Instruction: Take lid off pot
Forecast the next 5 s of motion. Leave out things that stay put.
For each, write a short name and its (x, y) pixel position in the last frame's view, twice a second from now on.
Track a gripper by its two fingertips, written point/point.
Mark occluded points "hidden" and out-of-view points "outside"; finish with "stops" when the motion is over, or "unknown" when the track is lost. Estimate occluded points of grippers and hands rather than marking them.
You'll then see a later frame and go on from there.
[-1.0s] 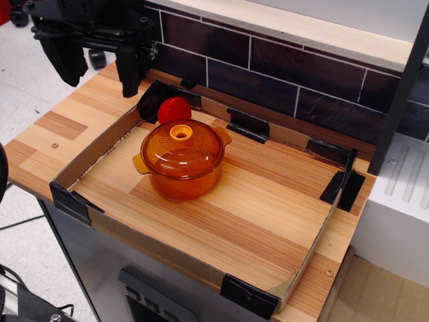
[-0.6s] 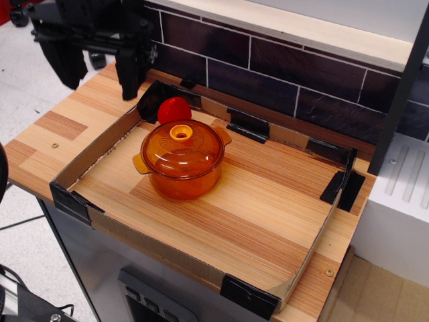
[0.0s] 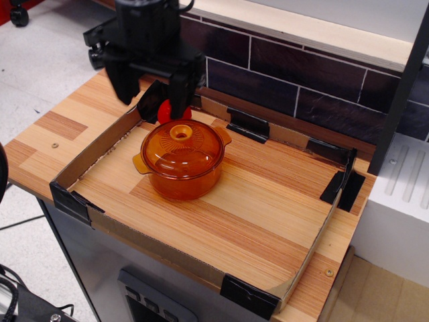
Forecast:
orange transparent lid: (182, 148) (182, 148) (183, 149) (188, 149) (192, 139) (196, 117) (223, 143) (256, 183) (259, 211) (261, 215) (261, 215)
orange transparent pot: (183, 162) (183, 162) (184, 163) (189, 163) (192, 163) (192, 163) (192, 163) (192, 163) (188, 162) stops
black robot gripper: (127, 103)/(176, 119) (150, 121)/(201, 136) (162, 148)/(210, 162) (169, 148)/(202, 157) (174, 138)/(200, 145) (177, 113)/(206, 120) (205, 139)/(234, 148) (239, 178)/(267, 190) (242, 208)/(269, 219) (227, 197)/(273, 219) (222, 189)/(272, 212)

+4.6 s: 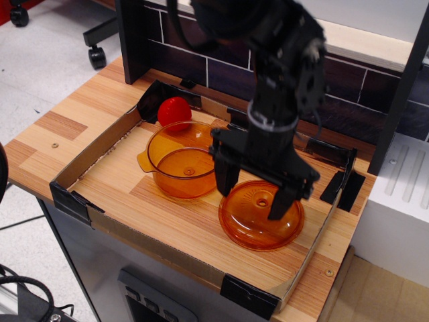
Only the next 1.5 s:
black robot gripper: (224, 195)/(274, 219) (221, 187)/(271, 211) (218, 179)/(269, 202) (215, 171)/(266, 194)

